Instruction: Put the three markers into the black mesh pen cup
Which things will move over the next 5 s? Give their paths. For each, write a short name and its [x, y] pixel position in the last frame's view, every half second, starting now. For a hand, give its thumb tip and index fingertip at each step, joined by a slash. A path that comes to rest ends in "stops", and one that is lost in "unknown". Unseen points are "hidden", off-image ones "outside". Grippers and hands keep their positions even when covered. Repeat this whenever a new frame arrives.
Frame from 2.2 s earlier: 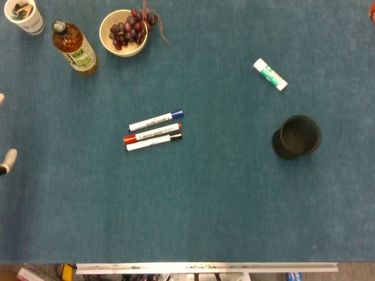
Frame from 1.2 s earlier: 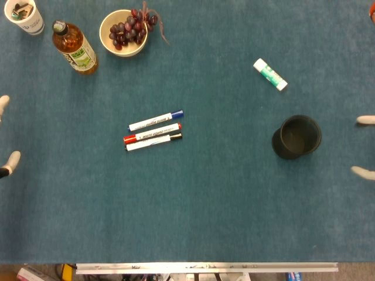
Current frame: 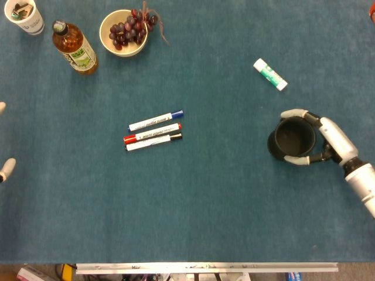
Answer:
black mesh pen cup: [292, 139] [281, 139] [271, 134] [285, 119] [305, 107] [320, 103] [327, 101] [336, 99] [340, 98] [343, 98] [346, 99]
left robot hand: [13, 160]/[4, 105] [14, 161]/[5, 105] [15, 157]/[8, 101] [41, 152]/[46, 107] [75, 145]/[87, 120] [100, 137]/[110, 117] [121, 131]/[128, 115] [138, 131]/[149, 110] [141, 131]/[154, 109] [136, 125]/[149, 104] [135, 124]/[147, 103]
right robot hand: [285, 157]/[282, 115] [274, 157]/[270, 117] [264, 152]/[260, 112] [278, 139]/[274, 97] [297, 128]/[294, 82] [311, 126]/[310, 78] [318, 124]/[318, 76] [326, 121]/[328, 74] [332, 120]/[335, 73] [335, 120]/[337, 73] [337, 121]/[340, 73]

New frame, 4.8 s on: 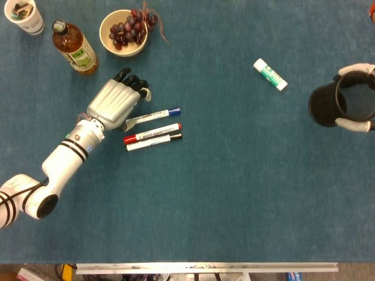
black mesh pen cup: [345, 98] [347, 100] [351, 99] [349, 98] [351, 98] [354, 98] [355, 98] [353, 101] [339, 106] [299, 113] [259, 116]
blue-capped marker: [153, 117] [153, 117] [151, 113] [147, 112] [147, 112] [148, 114] [150, 119] [152, 121] [152, 112] [149, 100] [155, 91]
red-capped marker: [152, 133] [152, 133] [152, 133] [152, 133] [152, 133] [152, 133] [153, 137] [155, 144] stops
black-capped marker: [154, 142] [154, 142] [154, 142] [154, 142] [154, 142] [154, 142] [154, 145] [155, 152] stops
left robot hand: [135, 121]/[148, 100] [134, 129]/[147, 108] [131, 121]/[141, 100] [125, 119]/[132, 104] [125, 120]/[130, 107] [126, 120]/[132, 109] [129, 120]/[134, 112] [132, 119]/[136, 111] [130, 110]/[134, 102] [125, 97]/[128, 89] [128, 89]/[132, 81]
right robot hand: [336, 121]/[339, 73] [339, 122]/[342, 74] [342, 121]/[347, 73] [341, 121]/[345, 73] [342, 120]/[347, 72] [345, 120]/[350, 72] [347, 120]/[352, 72] [344, 123]/[349, 75] [330, 128]/[331, 81] [290, 136]/[283, 90] [251, 137]/[241, 94]

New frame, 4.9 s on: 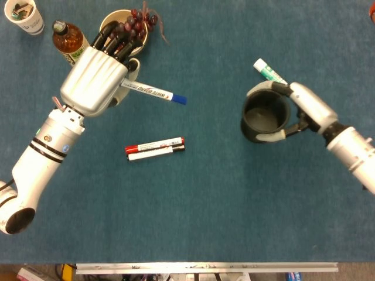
black mesh pen cup: [265, 116] [233, 115] [212, 112] [206, 111] [206, 107] [200, 103] [198, 101] [190, 101] [179, 105] [196, 100] [253, 82]
blue-capped marker: [154, 91] [161, 91] [163, 89] [161, 86] [159, 86] [157, 85] [161, 89] [164, 95] [166, 105] [184, 93] [236, 74]
left robot hand: [127, 89]/[131, 81] [133, 89]/[137, 81] [140, 91]/[145, 83] [141, 90]/[146, 82] [141, 91]/[146, 83] [140, 91]/[146, 83] [143, 95]/[149, 86] [149, 100]/[155, 91] [155, 106]/[170, 92] [136, 95]/[168, 53] [104, 101]/[126, 66]
right robot hand: [257, 137]/[248, 94] [225, 135]/[216, 93] [206, 131]/[198, 90] [200, 130]/[193, 89] [200, 125]/[193, 84] [194, 122]/[187, 80] [192, 120]/[185, 78] [185, 121]/[178, 78] [175, 125]/[169, 81] [190, 120]/[184, 75] [242, 103]/[240, 55]

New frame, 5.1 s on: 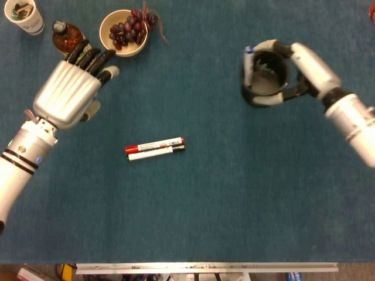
black mesh pen cup: [265, 78] [293, 79] [306, 81] [308, 83] [309, 83] [313, 83] [315, 82] [318, 82] [323, 81] stops
blue-capped marker: [248, 70] [289, 68] [310, 70] [314, 73] [315, 73] [319, 73] [322, 71] [325, 72] [330, 71] stops
black-capped marker: [156, 153] [156, 153] [156, 153] [156, 153] [156, 153] [158, 153] [158, 153] [161, 153] [168, 156] stops
left robot hand: [97, 104]/[116, 71] [109, 135]/[133, 102] [122, 152]/[152, 116] [131, 153]/[163, 115] [129, 155]/[161, 116] [136, 162]/[169, 122] [125, 152]/[159, 114] [132, 155]/[166, 118] [142, 158]/[176, 121] [138, 158]/[167, 125] [135, 154]/[161, 123]
right robot hand: [254, 100]/[253, 50] [281, 100]/[278, 53] [293, 102]/[291, 56] [296, 104]/[294, 57] [297, 104]/[295, 58] [301, 103]/[299, 57] [303, 102]/[302, 56] [306, 102]/[305, 56] [311, 101]/[310, 56] stops

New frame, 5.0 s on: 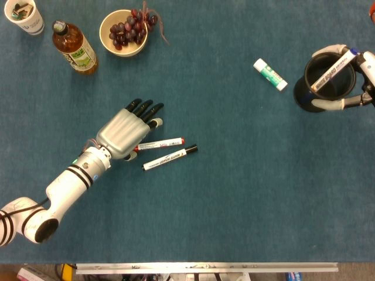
black mesh pen cup: [325, 82] [323, 81] [323, 82] [327, 81] [328, 81] [328, 81] [330, 83] [331, 82] [331, 82] [333, 83] [335, 82]
blue-capped marker: [333, 71] [330, 71] [330, 71] [335, 71] [336, 70] [336, 71] [338, 72] [340, 71] [340, 72] [342, 73] [344, 72]
red-capped marker: [155, 145] [154, 136] [153, 135] [153, 135] [153, 135] [153, 136] [154, 138] [155, 138] [156, 139] [156, 140] [159, 144]
black-capped marker: [170, 157] [170, 157] [170, 157] [170, 157] [170, 157] [170, 157] [170, 157] [170, 157] [170, 157] [170, 157] [173, 169]
left robot hand: [135, 154]/[161, 123] [128, 141]/[148, 112] [132, 145]/[145, 126] [137, 142]/[148, 128] [141, 142]/[150, 130] [142, 142]/[151, 131] [143, 143]/[152, 133] [145, 143]/[153, 133] [142, 146]/[151, 133] [146, 146]/[153, 136] [149, 144]/[155, 136]
right robot hand: [313, 102]/[313, 56] [311, 101]/[311, 56] [311, 102]/[311, 56] [315, 101]/[315, 55] [316, 100]/[316, 55] [316, 101]/[317, 56] [318, 101]/[318, 56] [319, 101]/[320, 56] [319, 101]/[320, 56] [321, 101]/[322, 56] [323, 101]/[325, 56]

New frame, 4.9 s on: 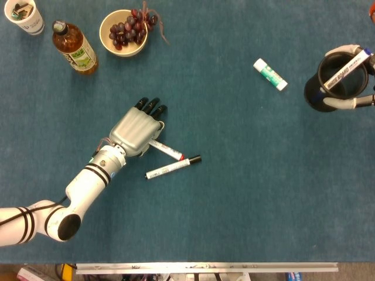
black mesh pen cup: [336, 81] [331, 85] [306, 96] [271, 109] [246, 117] [222, 115] [203, 113] [190, 110] [180, 108] [179, 106] [177, 104]
blue-capped marker: [345, 72] [340, 74] [311, 85] [275, 98] [248, 108] [225, 107] [206, 105] [193, 101] [185, 100] [184, 98] [182, 96]
red-capped marker: [159, 146] [161, 137] [153, 113] [144, 101] [155, 103] [169, 97] [175, 90] [179, 85] [183, 87] [186, 85] [187, 87]
black-capped marker: [173, 167] [175, 174] stops
left robot hand: [148, 146]/[155, 138] [150, 137]/[155, 129] [140, 113]/[144, 105] [132, 103]/[136, 93] [145, 107]/[148, 96] [161, 104]/[163, 92] [170, 102]/[171, 88] [175, 100]/[175, 85] [180, 101]/[179, 87] [183, 100]/[182, 86] [186, 100]/[184, 86]
right robot hand: [324, 100]/[326, 55] [319, 104]/[320, 58] [295, 115]/[291, 71] [262, 129]/[254, 86] [238, 138]/[229, 96] [215, 136]/[206, 94] [196, 134]/[187, 92] [180, 130]/[175, 89] [171, 128]/[167, 85] [169, 125]/[166, 83] [165, 122]/[163, 81]

